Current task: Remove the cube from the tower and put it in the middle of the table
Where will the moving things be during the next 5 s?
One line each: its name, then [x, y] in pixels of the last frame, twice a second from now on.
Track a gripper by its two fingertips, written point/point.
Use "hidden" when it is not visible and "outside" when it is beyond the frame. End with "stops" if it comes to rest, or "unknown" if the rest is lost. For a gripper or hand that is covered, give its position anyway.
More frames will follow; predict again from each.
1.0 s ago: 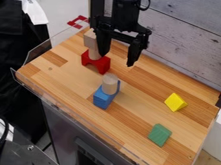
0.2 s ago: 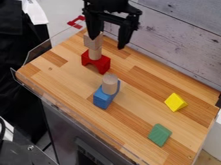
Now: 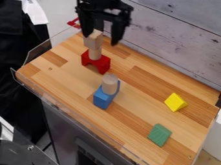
natural wooden cube: [93, 39] [93, 39] [93, 39] [93, 39] [93, 39] [93, 39] [92, 39] [96, 27] [114, 34] [134, 52] [145, 71]
black robot gripper: [86, 37]/[114, 45] [78, 30]/[104, 37] [77, 30]/[101, 36] [76, 33]/[99, 38] [75, 36]/[97, 41] [79, 41]/[98, 45] [82, 44]/[97, 47] [85, 31]/[102, 36] [102, 38]/[120, 44] [122, 56]/[141, 63] [133, 74]/[150, 81]

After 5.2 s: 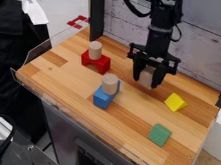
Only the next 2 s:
natural wooden cube: [148, 78] [150, 86] [151, 89] stops
black robot gripper: [136, 81]/[153, 88] [139, 89]/[155, 96] [140, 92]/[156, 99] [135, 70]/[158, 80] [132, 56]/[159, 69]

